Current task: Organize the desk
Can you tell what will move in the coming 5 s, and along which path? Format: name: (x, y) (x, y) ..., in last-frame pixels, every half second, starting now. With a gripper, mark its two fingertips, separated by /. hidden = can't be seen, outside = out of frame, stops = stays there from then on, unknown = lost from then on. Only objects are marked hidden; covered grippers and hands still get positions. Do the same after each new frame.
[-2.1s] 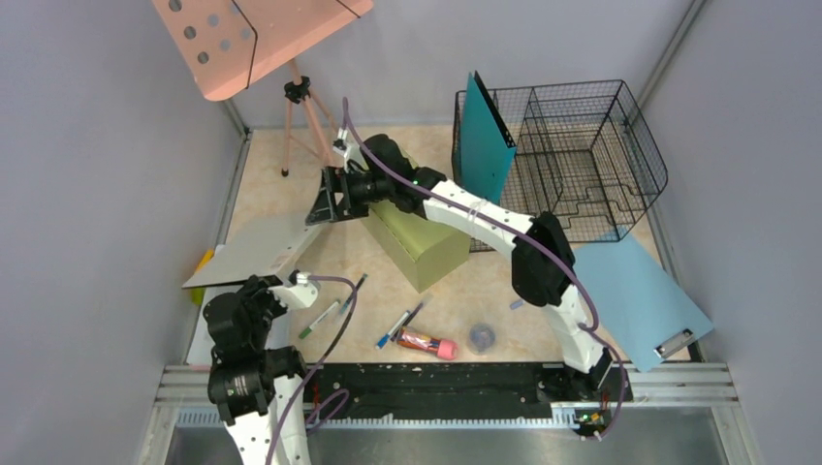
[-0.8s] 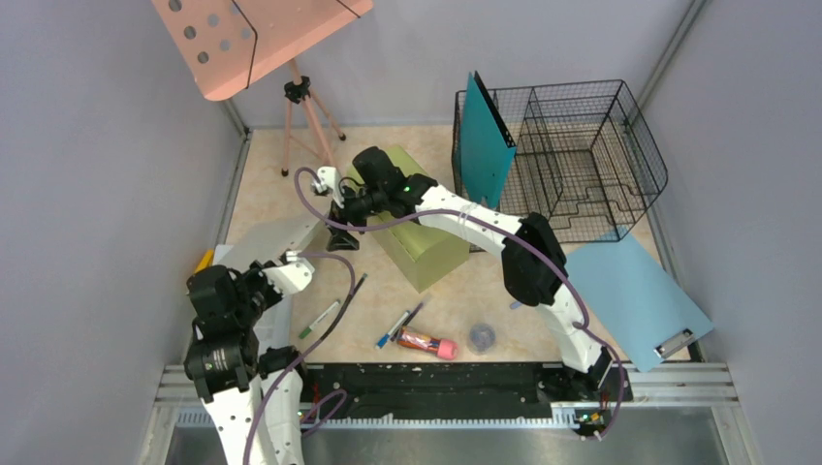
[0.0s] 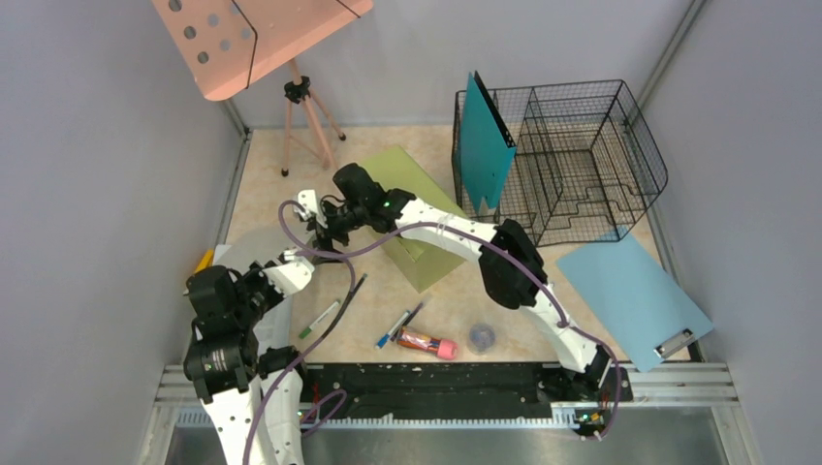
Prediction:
robot's left gripper: (265, 272)/(265, 272) (266, 272)/(266, 272) (265, 283)/(269, 286) (254, 288)/(288, 301) (236, 287)/(272, 290) (218, 295)/(252, 290) (210, 290)/(244, 283) (212, 290)/(246, 284) (215, 289)/(247, 282) stops
robot's right gripper: (311, 264)/(307, 233) (304, 267)/(300, 239) (302, 263)/(306, 234) (303, 265)/(318, 242) (306, 269)/(325, 251) (303, 269)/(324, 252) (300, 273)/(321, 259) (298, 273)/(320, 260) (296, 277)/(319, 266) stops

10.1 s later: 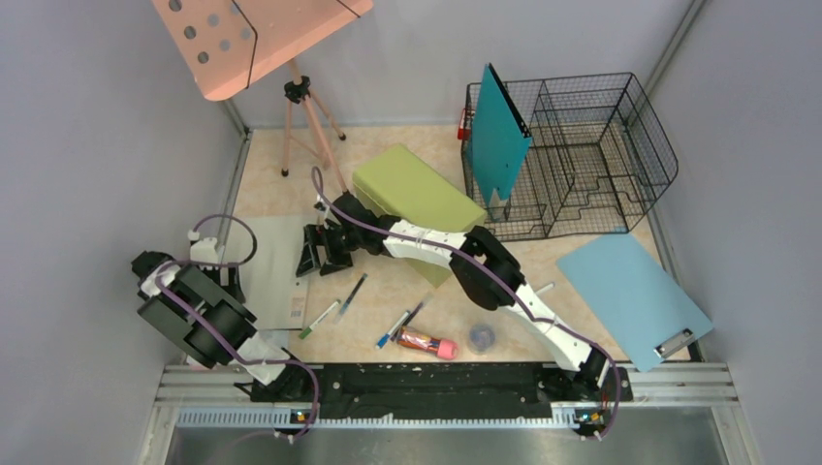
robot's left gripper: (214, 301)/(246, 300) (214, 301)/(245, 299) (215, 301)/(246, 302) (217, 301)/(247, 303) (215, 302)/(246, 304) (216, 302)/(247, 305) (220, 304)/(251, 307) (224, 307)/(254, 313) stops

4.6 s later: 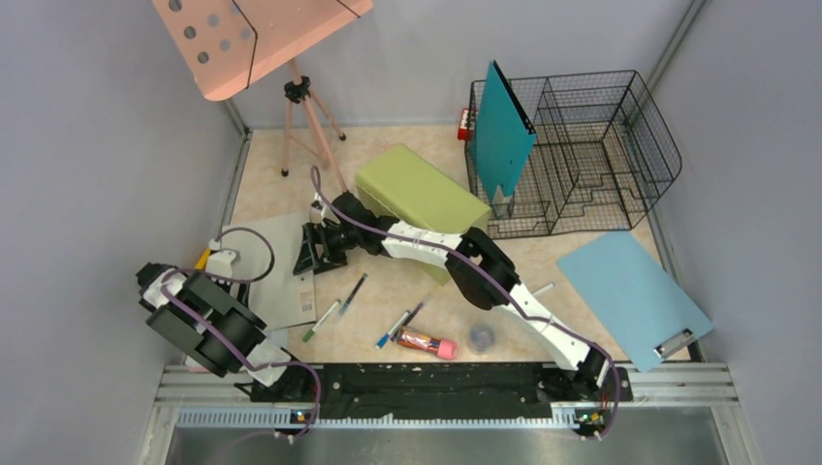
robot's left gripper: (223, 308)/(252, 316) (227, 307)/(256, 315) (226, 307)/(256, 312) (226, 307)/(257, 312) (222, 307)/(253, 311) (224, 305)/(255, 309) (226, 305)/(257, 310) (240, 296)/(272, 314) (283, 295)/(301, 328) (287, 305)/(299, 340) (281, 298)/(292, 328)
robot's right gripper: (294, 276)/(313, 275) (297, 279)/(319, 276) (304, 283)/(327, 281) (296, 293)/(319, 294) (294, 289)/(312, 296) (292, 288)/(307, 294) (300, 290)/(318, 283) (308, 263)/(327, 245) (317, 254)/(337, 239) (317, 263)/(336, 249) (317, 264)/(335, 250)

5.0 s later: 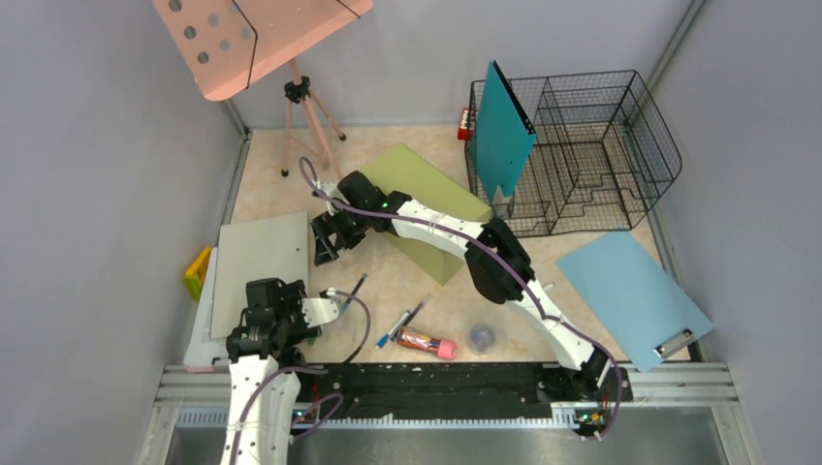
grey notebook: (259, 274) (259, 271) (259, 266) (261, 263) (261, 263) (259, 259) (257, 253) (257, 252) (258, 249) (262, 251) (266, 256)
robot's left gripper: (281, 298)/(292, 328) (283, 297)/(292, 324) (287, 294)/(293, 313) (292, 300)/(294, 308) (291, 295)/(296, 310) (289, 286)/(293, 300) (285, 278)/(288, 290) (284, 286)/(288, 302) (285, 291)/(285, 291) (292, 294)/(292, 294) (294, 295)/(294, 295)

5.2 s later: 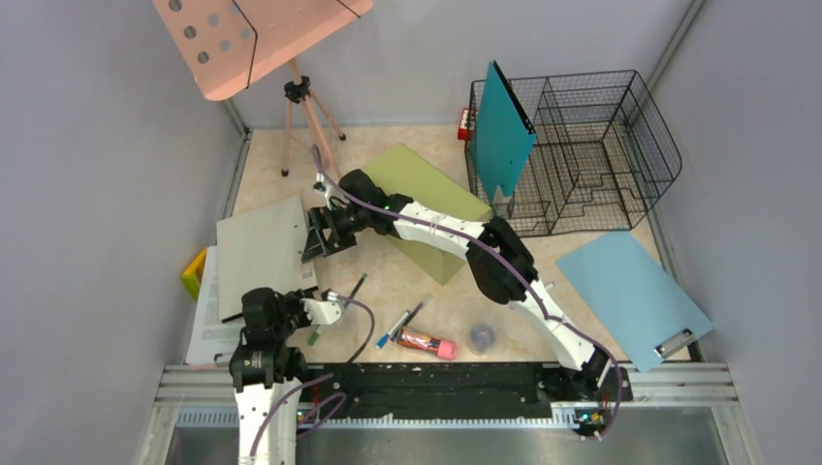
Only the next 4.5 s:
grey notebook: (266, 256) (266, 256) (266, 258) (266, 259) (266, 259) (266, 259) (266, 261) (264, 261) (261, 252) (258, 235)
robot's left gripper: (293, 294)/(293, 294) (293, 295)/(293, 295) (293, 297)/(293, 297) (293, 299)/(293, 299) (293, 299)/(293, 299) (293, 300)/(293, 300) (294, 302)/(294, 302) (295, 306)/(295, 306) (287, 295)/(297, 313) (261, 265)/(291, 287)
robot's right gripper: (305, 261)/(324, 256) (311, 273)/(333, 269) (311, 275)/(333, 271) (307, 287)/(329, 278) (302, 286)/(325, 280) (300, 293)/(321, 288) (296, 294)/(310, 292) (307, 295)/(312, 295) (309, 290)/(313, 290) (312, 280)/(315, 278)

